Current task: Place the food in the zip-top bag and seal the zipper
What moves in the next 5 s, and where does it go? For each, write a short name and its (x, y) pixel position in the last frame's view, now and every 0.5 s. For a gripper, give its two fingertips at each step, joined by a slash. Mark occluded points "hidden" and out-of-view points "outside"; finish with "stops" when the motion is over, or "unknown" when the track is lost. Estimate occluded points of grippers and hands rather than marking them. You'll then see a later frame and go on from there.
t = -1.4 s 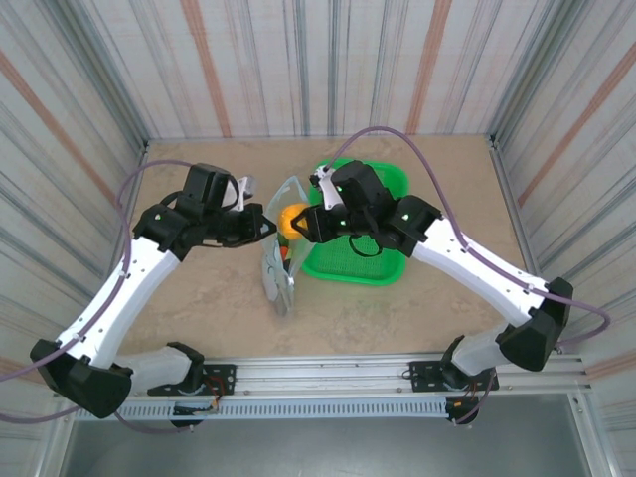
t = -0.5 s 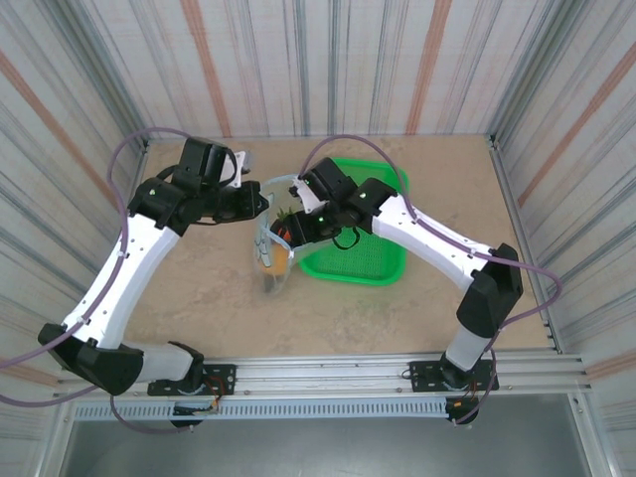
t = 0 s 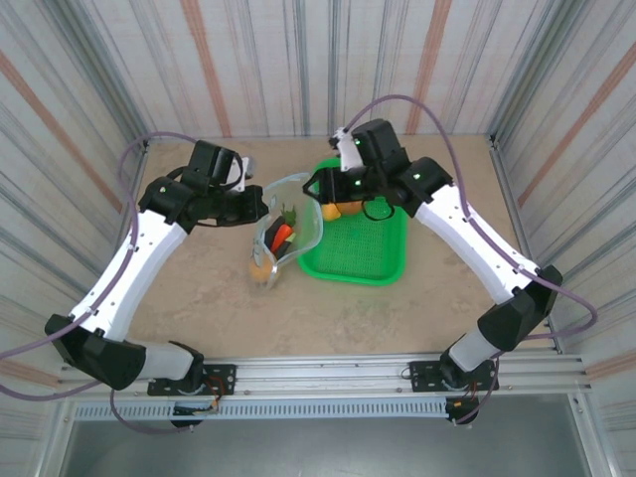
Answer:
large orange fruit: (262, 268) (266, 269) (269, 270) (271, 270) stops
brown potato: (349, 204) (349, 204) (349, 204) (349, 204) (352, 189) (339, 188) (316, 205) (296, 221) (289, 226) (285, 228) (285, 231)
robot's left gripper: (266, 211)/(266, 211) (273, 211)/(273, 211) (273, 210)/(273, 210) (274, 209)/(274, 209) (274, 207)/(275, 207) (278, 204)/(278, 204) (279, 203)/(279, 203) (279, 202)/(279, 202) (275, 200)/(275, 200) (273, 201)/(273, 201) (272, 204)/(272, 204)
robot's right gripper: (305, 191)/(326, 189) (355, 187)/(377, 196) (350, 188)/(370, 199) (348, 193)/(362, 201) (356, 176)/(369, 184) (353, 160)/(369, 164) (299, 199)/(315, 190) (291, 213)/(308, 204) (286, 222)/(309, 213) (289, 198)/(313, 189) (350, 193)/(374, 194)

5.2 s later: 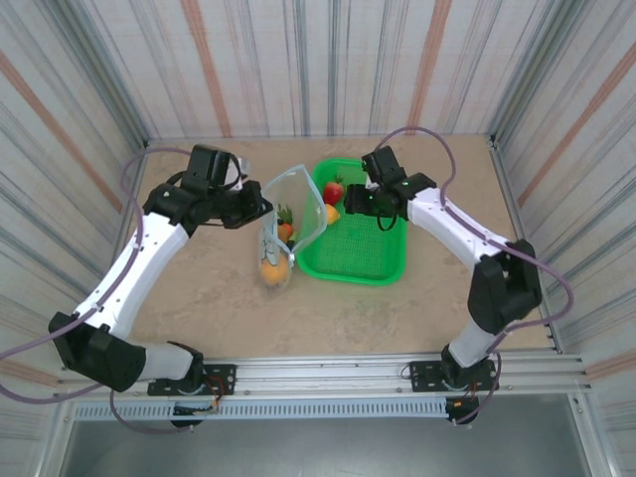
clear zip-top bag: (290, 224) (289, 228) (288, 232) (286, 236) (287, 238) (287, 239) stops
large orange fruit: (274, 268) (273, 273) (271, 278) (269, 283) (271, 285) stops
brown potato: (285, 233) (284, 237) (282, 241) (280, 245) stops
small yellow fruit: (330, 214) (331, 218) (331, 223) (332, 228) (332, 228) (333, 229) (337, 230) (343, 218) (318, 215) (298, 237) (293, 254)
orange carrot with green leaves: (284, 227) (284, 231) (284, 235) (284, 240) stops
robot's left gripper: (271, 208)/(271, 208) (268, 225)/(268, 225) (266, 225)/(266, 225) (267, 224)/(267, 224) (269, 223)/(269, 223) (268, 228)/(268, 227) (267, 232)/(267, 232) (271, 232)/(271, 232) (276, 229)/(276, 229) stops
robot's right gripper: (345, 203)/(369, 205) (322, 201)/(344, 206) (326, 211)/(338, 214) (333, 198)/(344, 201) (335, 193)/(352, 196) (323, 230)/(346, 230) (324, 226)/(339, 226) (341, 209)/(357, 210) (304, 209)/(319, 206) (297, 230)/(314, 226) (294, 227)/(314, 223)

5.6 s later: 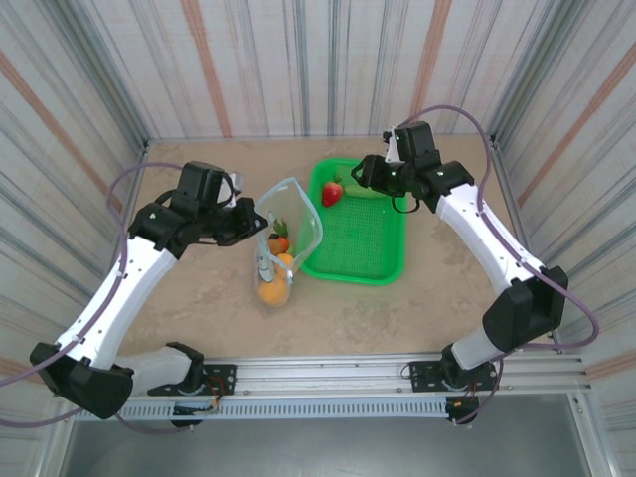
red fruit: (331, 194) (331, 194) (331, 195) (330, 199) (329, 211) (332, 220) (333, 222) (332, 223) (333, 223) (334, 219) (310, 220)
robot's left gripper: (266, 224)/(266, 224) (261, 229)/(261, 229) (255, 233)/(255, 233) (253, 232)/(254, 232) (255, 232)/(255, 232) (255, 232)/(255, 232) (255, 232)/(255, 231) (256, 231)/(256, 231) (257, 231)/(257, 231) (259, 226)/(260, 226) (265, 220)/(265, 220)
robot's right gripper: (352, 174)/(369, 180) (340, 189)/(360, 196) (327, 181)/(345, 190) (329, 184)/(340, 189) (327, 196)/(346, 202) (326, 206)/(344, 212) (322, 206)/(342, 212) (319, 216)/(339, 220) (321, 221)/(338, 224) (328, 210)/(347, 212) (309, 215)/(328, 210)

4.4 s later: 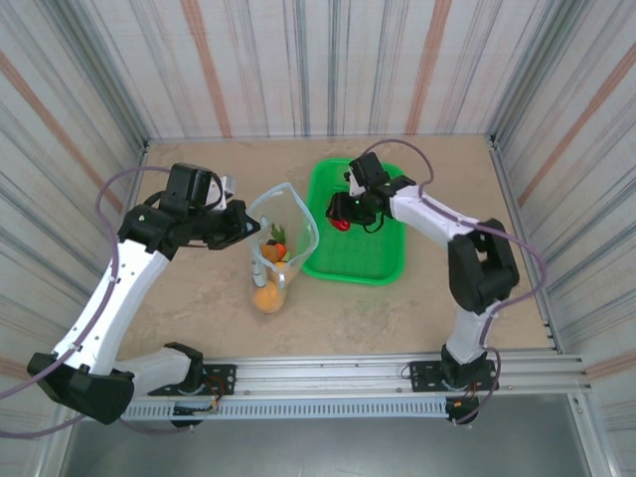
red fruit: (339, 219) (315, 220) (295, 226) (288, 245) (285, 243) (285, 248) stops
green cucumber: hidden hidden hidden hidden hidden hidden (369, 190) (369, 191) (360, 195) (353, 196) (343, 188)
robot's left gripper: (258, 228)/(258, 228) (264, 220)/(264, 220) (266, 219)/(266, 219) (267, 217)/(267, 217) (264, 222)/(264, 222) (262, 225)/(263, 225) (265, 232)/(266, 232) (266, 239)/(267, 239) (267, 239)/(267, 239) (266, 239)/(266, 239) (264, 225)/(264, 225)
robot's right gripper: (328, 215)/(346, 217) (321, 210)/(341, 207) (286, 228)/(306, 223) (276, 243)/(301, 237) (297, 209)/(319, 207) (356, 180)/(377, 188) (352, 186)/(375, 185) (351, 187)/(376, 181) (348, 195)/(370, 191) (345, 199)/(354, 197) (334, 178)/(345, 176)

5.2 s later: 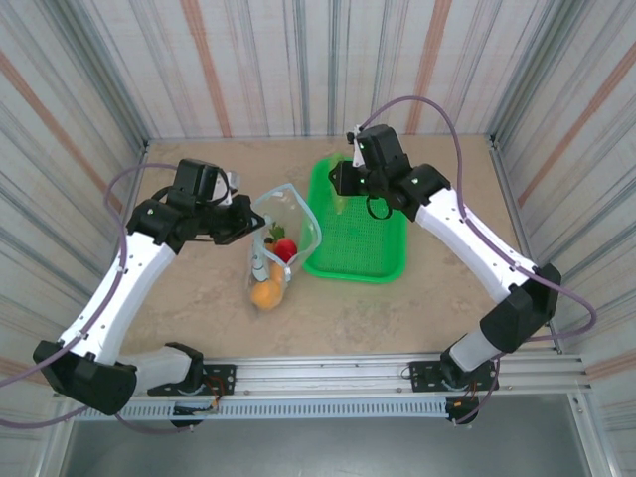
clear zip-top bag: (281, 243) (280, 238) (278, 236) (280, 237) (278, 241) (275, 246) (269, 248) (258, 233) (266, 222) (266, 227) (266, 228)
large orange fruit: (266, 293) (267, 287) (264, 283) (265, 284) (261, 286) (256, 289) (250, 289) (240, 275) (247, 249) (251, 263) (253, 265)
small yellow fruit: (278, 273) (280, 266) hidden hidden hidden hidden (271, 281) (264, 266) (269, 248) (273, 260) (274, 261)
green cucumber: (338, 184) (297, 210) (280, 248) (278, 256) (276, 259) (273, 262) (268, 262) (260, 247) (270, 226) (268, 237) (269, 237)
robot's left gripper: (263, 223)/(263, 223) (263, 215)/(263, 215) (263, 211)/(263, 211) (263, 219)/(263, 219) (270, 224)/(270, 224) (277, 230)/(277, 230) (251, 224)/(268, 219) (217, 223)/(236, 228) (237, 224)/(252, 232) (244, 238)/(251, 243) (252, 238)/(255, 241)
robot's right gripper: (331, 177)/(341, 177) (285, 206)/(294, 205) (270, 224)/(288, 221) (286, 202)/(301, 198) (316, 238)/(323, 220) (299, 283)/(299, 262) (270, 273)/(270, 273) (253, 225)/(253, 225) (253, 226)/(253, 226) (257, 239)/(257, 239) (257, 244)/(257, 244)

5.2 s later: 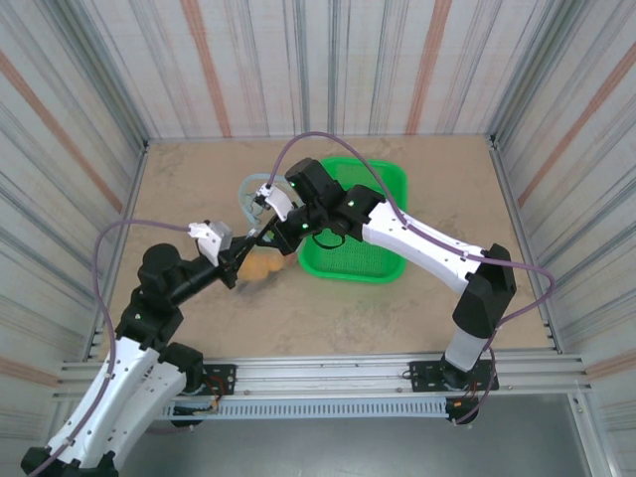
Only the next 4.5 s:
clear zip-top bag: (265, 229) (264, 233) (263, 236) (264, 244) (265, 251) (266, 252) (267, 251) (264, 248) (259, 243) (254, 238)
large orange fruit: (253, 265) (250, 268) (247, 271) (248, 274) (248, 277) (247, 277) (244, 274) (238, 269) (230, 261) (222, 253)
small yellow fruit: (274, 261) (273, 265) (271, 268) (272, 272) (272, 276) (270, 277) (268, 276) (261, 274) (251, 270) (242, 267)
red fruit: (286, 254) (285, 255) (284, 255) (285, 260) (286, 264) (285, 267) (284, 269) (279, 269) (271, 269) (263, 269)
green cucumber: (269, 237) (268, 241) (267, 244) (268, 249) (268, 253) (268, 254) (267, 254) (265, 252) (262, 249) (259, 247)
dark purple eggplant: hidden hidden (251, 290) (251, 293) (251, 296) (248, 296) (243, 294) (235, 289) (224, 281) (213, 273)
robot's left gripper: (254, 238)/(256, 240) (256, 236)/(257, 236) (240, 218)/(241, 218) (252, 225)/(252, 225) (251, 230)/(251, 230) (250, 234)/(250, 234) (249, 231)/(249, 232) (238, 211)/(238, 211) (229, 201)/(229, 201) (215, 192)/(215, 193)
robot's right gripper: (257, 244)/(258, 244) (258, 242)/(258, 242) (285, 210)/(290, 200) (267, 211)/(265, 196) (249, 229)/(246, 217) (249, 230)/(248, 227) (250, 229)/(250, 226) (250, 209)/(250, 206) (269, 209)/(269, 206) (292, 214)/(292, 212)

